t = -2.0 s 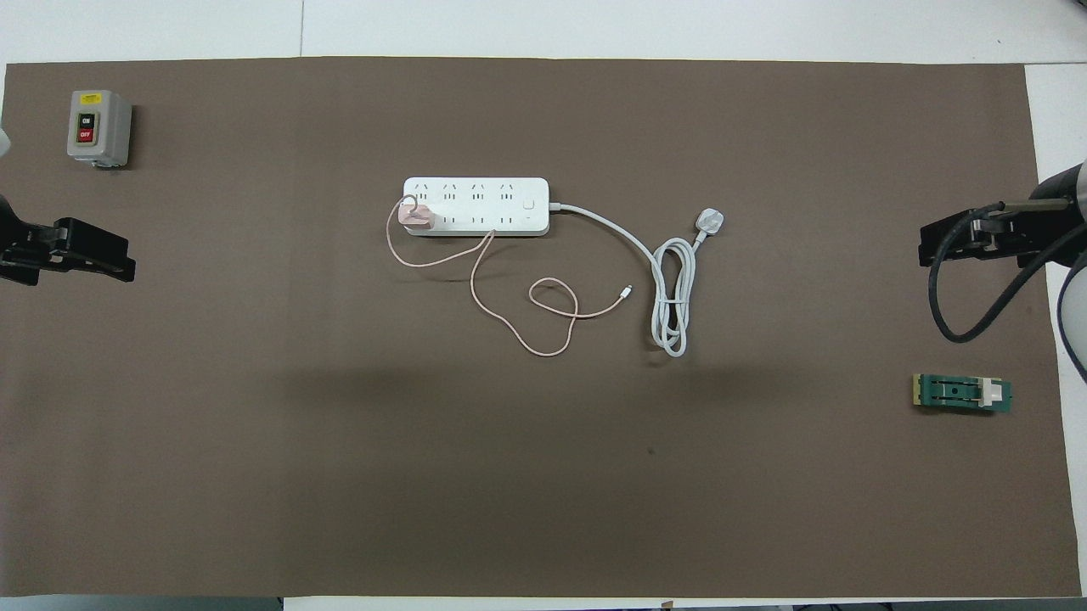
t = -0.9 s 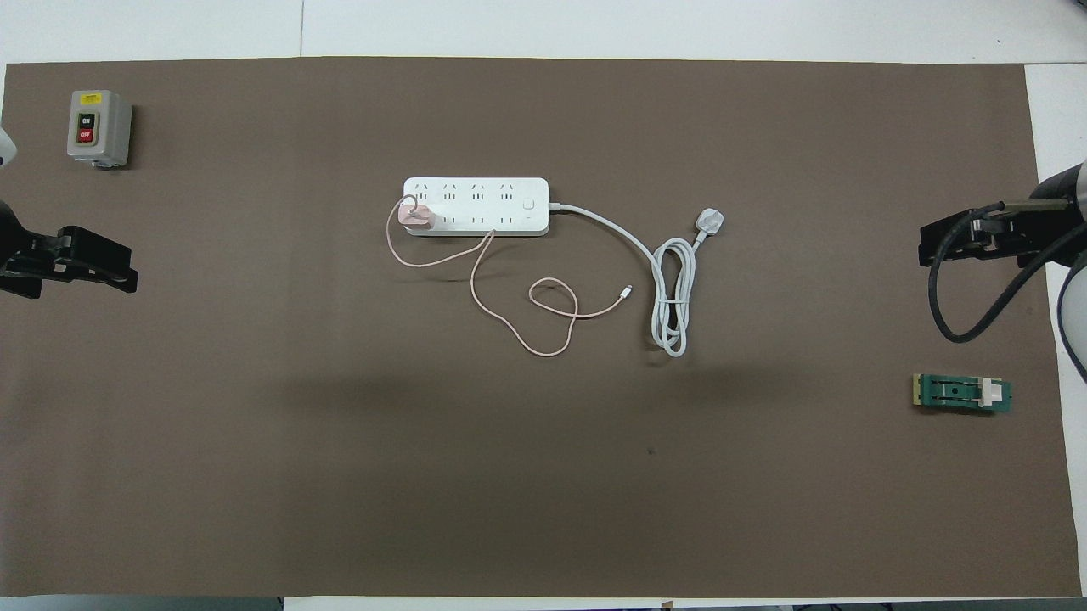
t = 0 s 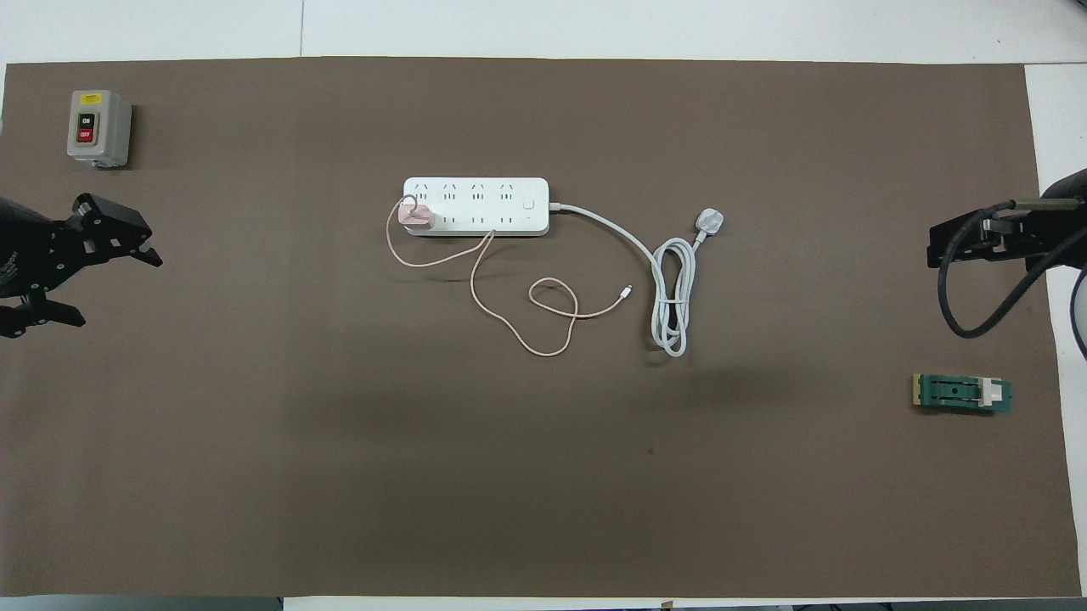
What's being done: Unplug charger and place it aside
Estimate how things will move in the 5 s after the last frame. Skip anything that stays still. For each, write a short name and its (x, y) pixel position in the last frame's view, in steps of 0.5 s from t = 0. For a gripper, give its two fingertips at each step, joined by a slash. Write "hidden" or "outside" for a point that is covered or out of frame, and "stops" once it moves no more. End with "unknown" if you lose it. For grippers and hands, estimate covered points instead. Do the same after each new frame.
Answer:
robot's left gripper: (147, 261)/(72, 315) (187, 217)/(165, 296) (291, 187)/(297, 258) (368, 169)/(382, 230) (393, 169)/(409, 228) (409, 176)/(423, 234) stops
robot's right gripper: (1027, 261)/(934, 258) (980, 279)/(899, 229) (876, 308)/(841, 225) (829, 322)/(811, 237) (775, 292)/(767, 210) (686, 251)/(680, 178) (605, 214)/(598, 148) (562, 233)/(555, 172) (541, 243)/(537, 184) (531, 248)/(528, 189) (532, 245)/(531, 188)

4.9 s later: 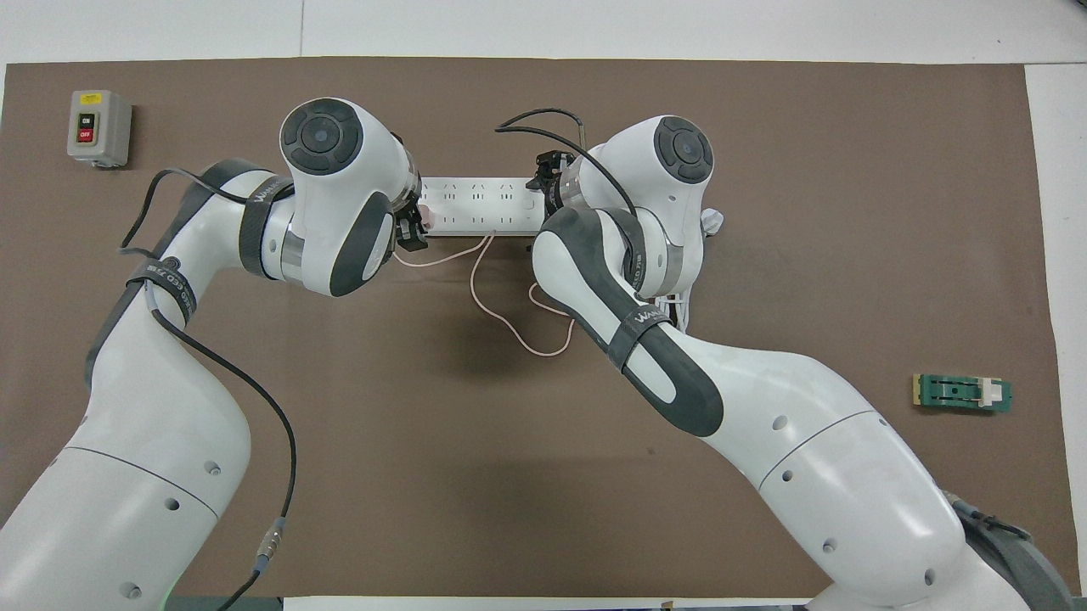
robot's right gripper: (532, 246)/(531, 188) (523, 250)/(521, 192) (519, 242)/(516, 184) stops

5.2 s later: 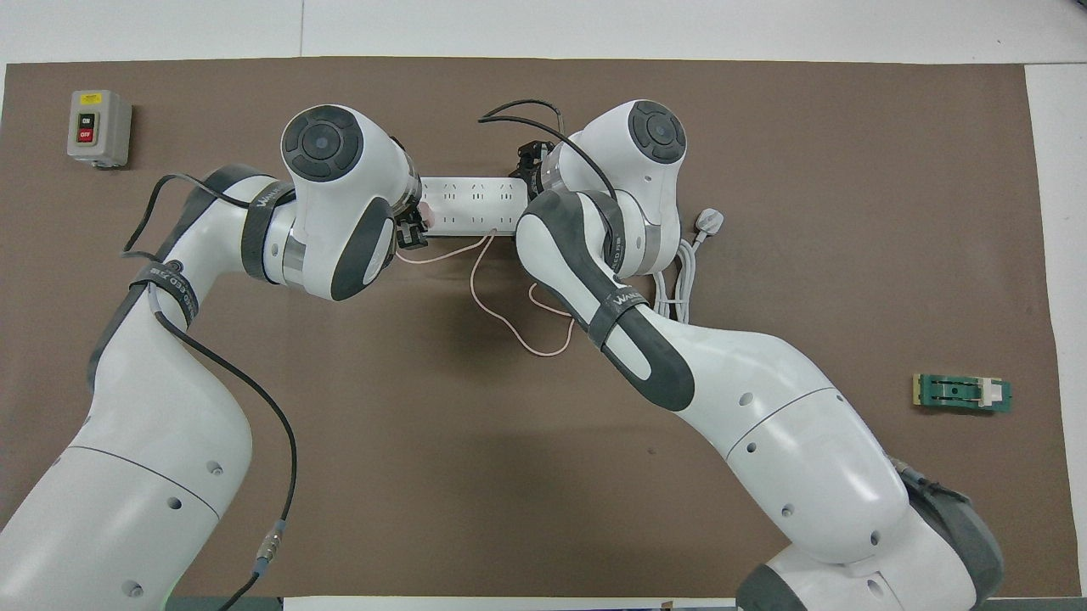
pink charger with cable: (416, 216) (418, 217) (417, 216) (414, 215) (402, 209) (378, 211) (347, 240) (316, 268) (297, 293) stops
robot's left gripper: (406, 178)/(419, 227) (415, 207)/(420, 227) (415, 207)/(420, 228) (414, 207)/(418, 228) (377, 185)/(382, 207) (370, 197)/(375, 220) (325, 220)/(317, 244) (321, 253)/(299, 267) (308, 279)/(283, 285) stops
robot's right gripper: (517, 235)/(514, 180) (517, 233)/(514, 180) (517, 233)/(514, 180) (517, 233)/(514, 180) (517, 233)/(514, 180) (517, 234)/(513, 179) (520, 223)/(515, 164) (572, 204)/(564, 141) (709, 194)/(680, 127) (818, 199)/(761, 140) (930, 183)/(850, 144)

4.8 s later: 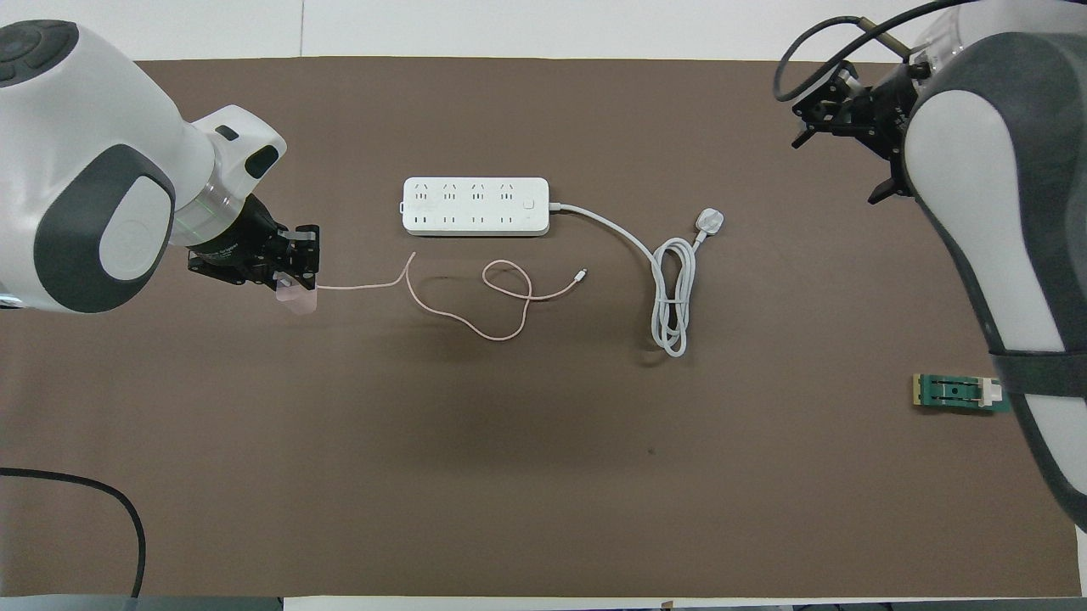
pink charger with cable: (297, 295) (297, 295) (243, 285) (193, 277) (173, 270) stops
robot's left gripper: (308, 280)/(283, 284) (308, 280)/(283, 284) (258, 270)/(234, 276) (196, 265)/(175, 274) (174, 252)/(144, 274) (175, 237)/(122, 276) (136, 240)/(67, 274) (77, 265)/outside (76, 268)/outside (86, 266)/outside (98, 259)/(8, 274)
robot's right gripper: (871, 193)/(802, 142) (961, 178)/(872, 151) (983, 205)/(888, 187) (992, 261)/(895, 255) (1019, 273)/(923, 268) (1032, 276)/(937, 271) stops

